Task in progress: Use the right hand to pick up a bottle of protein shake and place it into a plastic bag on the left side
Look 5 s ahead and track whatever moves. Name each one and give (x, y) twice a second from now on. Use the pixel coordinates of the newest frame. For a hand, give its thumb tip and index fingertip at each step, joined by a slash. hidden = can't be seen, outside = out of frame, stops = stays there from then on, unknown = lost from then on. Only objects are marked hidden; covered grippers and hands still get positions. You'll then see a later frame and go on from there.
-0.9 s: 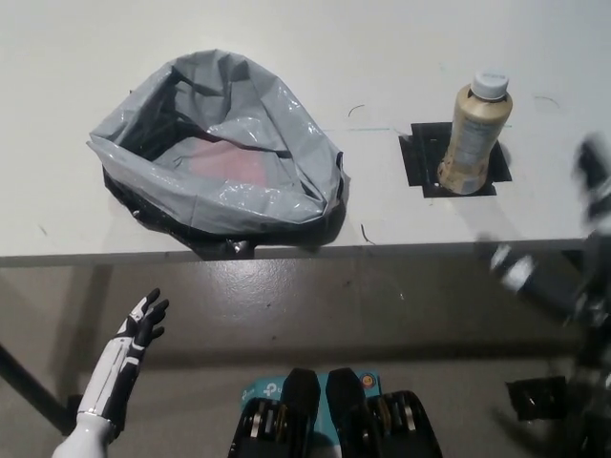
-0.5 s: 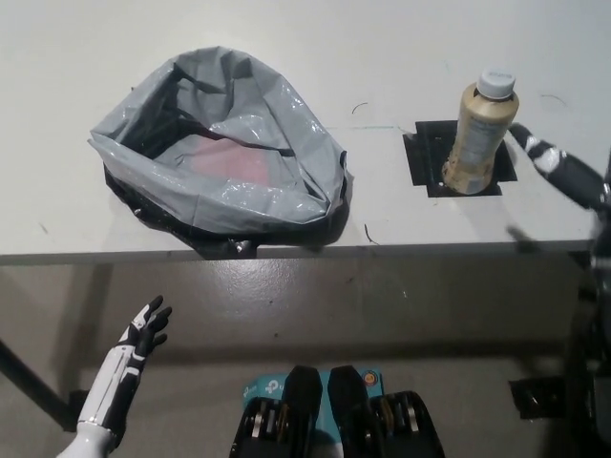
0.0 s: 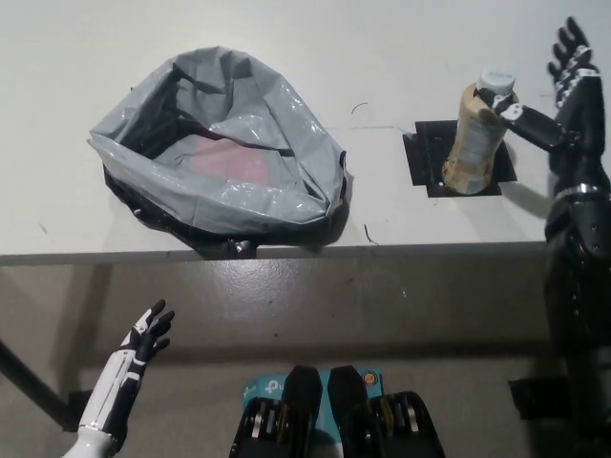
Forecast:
tan protein shake bottle with white cap: (480, 135) (476, 133) (467, 135) (489, 108) (502, 53) (306, 12) (205, 82) (226, 128) (225, 156) (225, 156) (218, 158)
left robot hand: (135, 329)/(162, 301) (135, 324)/(163, 296) (136, 318)/(166, 289) (138, 303)/(167, 275) (139, 298)/(169, 269) (144, 285)/(173, 256) (152, 285)/(181, 258) (158, 272)/(186, 246) (169, 267)/(198, 241) (169, 268)/(198, 242) (162, 256)/(191, 230)
right robot hand: (476, 92)/(571, 18) (446, 99)/(521, 29) (436, 148)/(482, 98) (465, 112)/(474, 90) (473, 57)/(475, 41) (267, 37)/(260, 14) (198, 122)/(207, 45) (204, 167)/(218, 84) (212, 114)/(202, 1) (243, 24)/(279, 0) (396, 178)/(461, 91)

